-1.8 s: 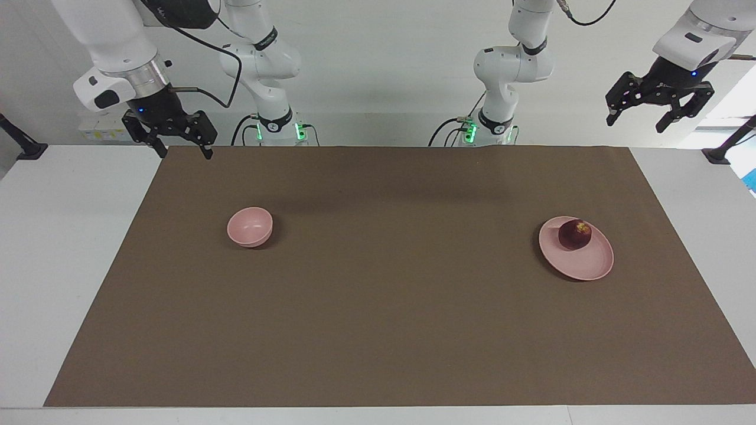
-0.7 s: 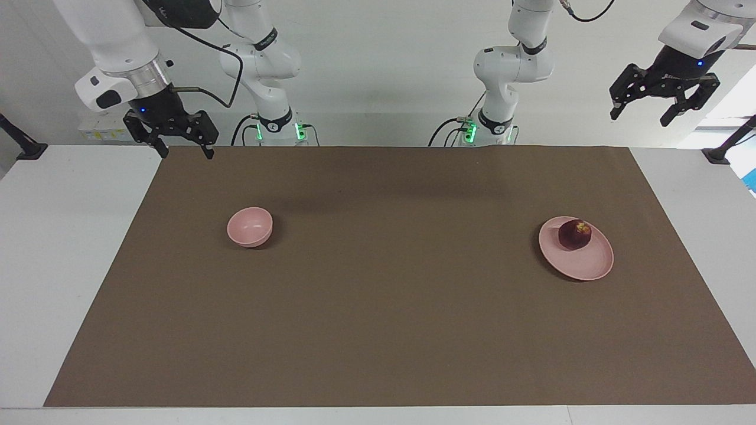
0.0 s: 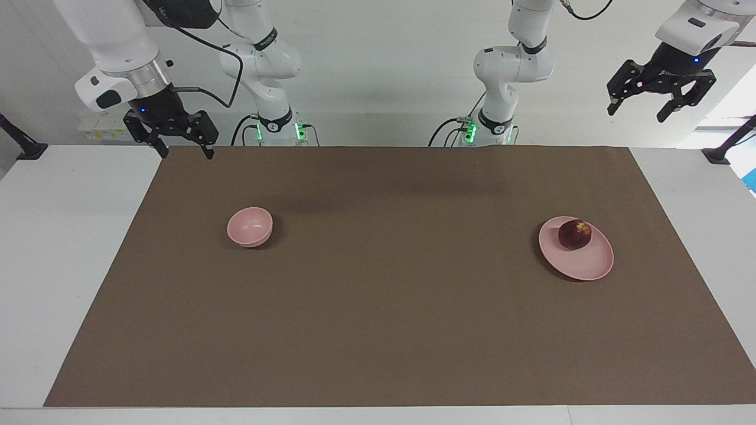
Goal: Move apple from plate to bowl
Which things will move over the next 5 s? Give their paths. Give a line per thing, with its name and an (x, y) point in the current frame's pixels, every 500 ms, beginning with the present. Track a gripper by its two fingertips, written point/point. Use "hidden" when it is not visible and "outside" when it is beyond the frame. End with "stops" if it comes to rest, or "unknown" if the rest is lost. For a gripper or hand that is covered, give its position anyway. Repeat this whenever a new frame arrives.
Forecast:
dark red apple: (574, 234) (574, 234) (574, 234) (574, 234) (574, 234) (574, 234) (575, 235) (579, 224) (553, 198) (497, 188) (458, 178)
robot's left gripper: (613, 112)/(659, 118) (616, 125)/(663, 130) (601, 159)/(644, 164) (586, 186)/(625, 191) (579, 208)/(613, 213) (569, 235)/(602, 238) (565, 238)/(592, 241) (572, 234)/(595, 236) (545, 199)/(565, 205) (491, 186)/(505, 196) (453, 178)/(466, 188)
robot's right gripper: (167, 155)/(209, 156) (167, 155)/(209, 156) (167, 155)/(209, 156) (167, 155)/(209, 156) (167, 155)/(209, 156) (167, 155)/(209, 156) (167, 155)/(209, 156) (179, 156)/(221, 156) (245, 173)/(280, 175) (315, 187)/(340, 197) (370, 188)/(387, 208)

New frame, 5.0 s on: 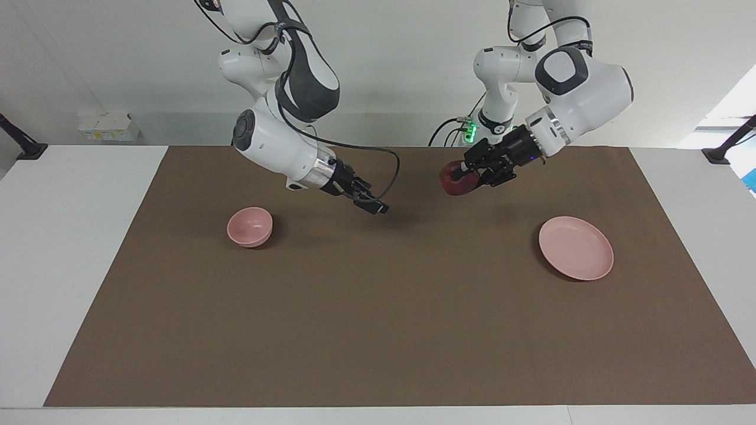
dark red apple: (458, 178) (430, 182) (425, 178) (426, 178) (406, 191) (366, 203) (304, 214) (260, 225) (249, 230) stops
robot's left gripper: (453, 178)/(466, 188) (426, 181)/(440, 191) (418, 178)/(432, 188) (419, 179)/(433, 188) (418, 172)/(439, 185) (455, 178)/(481, 188) (497, 191)/(533, 197) (549, 177)/(593, 181) (585, 155)/(629, 158) (594, 151)/(637, 154) (594, 144)/(636, 146)
robot's right gripper: (370, 188)/(387, 208) (398, 173)/(412, 197) (414, 169)/(425, 194) (418, 171)/(427, 191) (401, 184)/(408, 204) (358, 198)/(370, 214) (286, 213)/(303, 225) (246, 224)/(264, 234) (241, 229)/(261, 240) (215, 219)/(247, 225) (180, 202)/(221, 202)

